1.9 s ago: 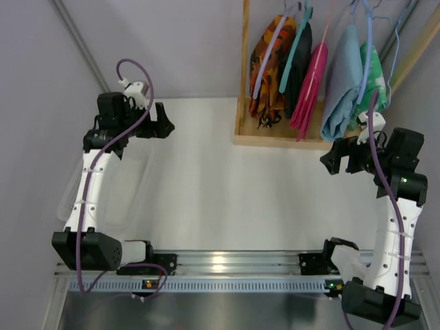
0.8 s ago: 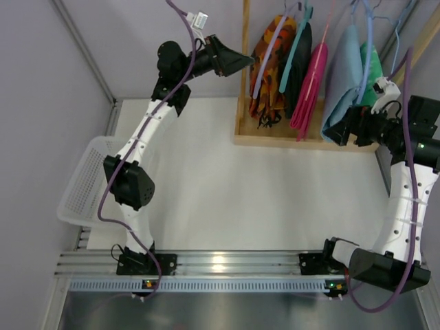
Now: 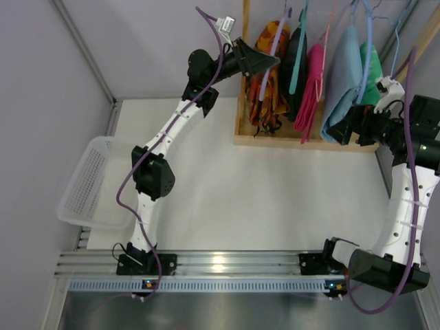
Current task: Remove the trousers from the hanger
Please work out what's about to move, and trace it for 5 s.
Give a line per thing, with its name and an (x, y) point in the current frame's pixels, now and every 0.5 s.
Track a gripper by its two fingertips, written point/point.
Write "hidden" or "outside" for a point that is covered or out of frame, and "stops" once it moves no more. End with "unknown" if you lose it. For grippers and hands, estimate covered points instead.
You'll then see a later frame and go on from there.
orange camouflage trousers: (268, 77) (267, 74) (266, 69) (267, 76) (273, 105) (263, 113) (251, 116) (254, 104) (245, 122) (244, 137) (244, 135)
lavender plastic hanger: (274, 51) (275, 47) (277, 46) (274, 52) (271, 84) (262, 98) (253, 104) (251, 98) (248, 113) (247, 121) (247, 117)
robot's left gripper: (278, 58)/(280, 60) (280, 57)/(281, 57) (283, 55)/(284, 56) (278, 57)/(279, 59) (272, 108)/(273, 110) (261, 116)/(262, 118) (252, 121)/(253, 123) (250, 129)/(251, 132) (198, 113)/(222, 136) (205, 142)/(224, 165) (222, 160)/(239, 182)
robot's right gripper: (328, 130)/(350, 129) (328, 130)/(350, 129) (327, 127)/(349, 125) (327, 123)/(348, 119) (330, 101)/(347, 99) (287, 86)/(295, 84) (246, 97)/(251, 100) (234, 101)/(234, 101) (232, 107)/(232, 107) (233, 108)/(233, 108) (233, 101)/(233, 101)

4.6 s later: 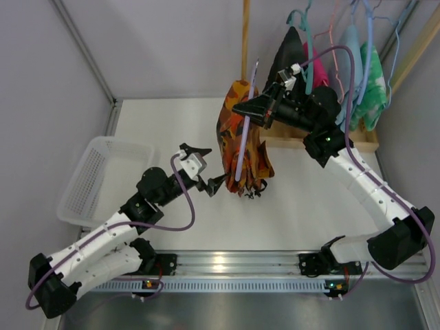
orange camouflage trousers: (243, 139) (244, 134) (244, 129) (236, 119) (239, 120) (238, 125) (238, 117) (216, 104) (174, 89) (137, 84) (107, 96)
lavender plastic hanger: (247, 121) (248, 115) (248, 110) (253, 108) (262, 117) (263, 122) (261, 123) (256, 141) (256, 160) (254, 167) (253, 165)
robot's left gripper: (212, 149)/(229, 173) (223, 159)/(240, 180) (225, 156)/(243, 176) (217, 149)/(219, 151) (207, 132)/(210, 134) (203, 131)/(205, 133) (202, 100)/(205, 102) (194, 53)/(197, 55) (156, 11)/(160, 11) (92, 10)/(97, 10) (22, 14)/(28, 13)
robot's right gripper: (233, 107)/(233, 107) (233, 100)/(233, 100) (235, 94)/(234, 94) (242, 89)/(242, 90) (251, 102)/(251, 102) (250, 110)/(250, 110) (248, 112)/(248, 112) (245, 137)/(245, 137) (244, 158)/(244, 158) (242, 161)/(242, 161) (241, 158)/(241, 158)

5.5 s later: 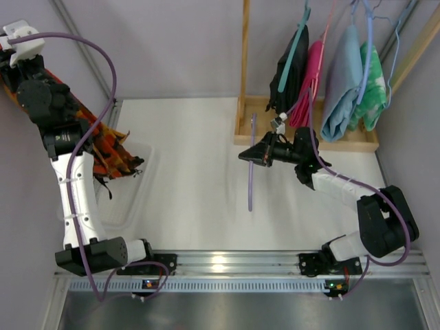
orange camouflage trousers: (79, 124) (79, 134) (70, 153) (96, 166) (114, 182) (118, 185) stops
lavender plastic hanger: (252, 162) (251, 163) (250, 160) (250, 158) (251, 161) (255, 160) (250, 155) (241, 144) (235, 139) (224, 125) (244, 117)
robot's left gripper: outside outside (33, 120)/(37, 119) (80, 130)/(83, 130) (116, 175)/(119, 175) (121, 167)/(144, 173) (174, 138)/(192, 153) (229, 158)/(239, 172) (242, 160)/(242, 160) (232, 155)/(233, 156) (249, 142)/(249, 142)
robot's right gripper: (239, 156)/(239, 156) (239, 156)/(239, 156) (237, 153)/(237, 153) (237, 152)/(237, 152) (238, 157)/(238, 157) (244, 160)/(244, 160) (238, 157)/(238, 157) (228, 138)/(228, 138) (224, 134)/(224, 134) (226, 140)/(231, 144) (246, 173)/(256, 166)

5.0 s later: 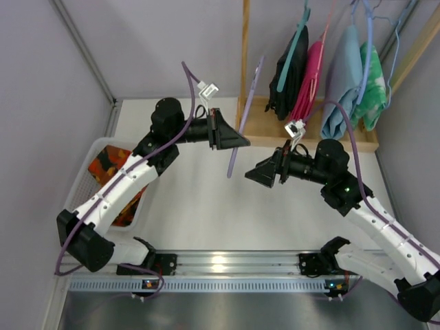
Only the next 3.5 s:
lavender plastic hanger: (244, 117) (260, 59) (253, 47) (253, 47) (248, 51) stops
robot's left gripper: (249, 142)/(249, 142) (269, 79)/(269, 79) (264, 57)/(264, 57) (264, 60)/(264, 60) (254, 66)/(259, 55) (192, 84)/(204, 77) (169, 135)/(191, 139) unknown
robot's right gripper: (246, 173)/(256, 166) (259, 164)/(272, 159) (262, 161)/(276, 159) (261, 159)/(275, 158) (261, 157)/(274, 156) (273, 152)/(288, 147) (278, 166)/(298, 162) unknown

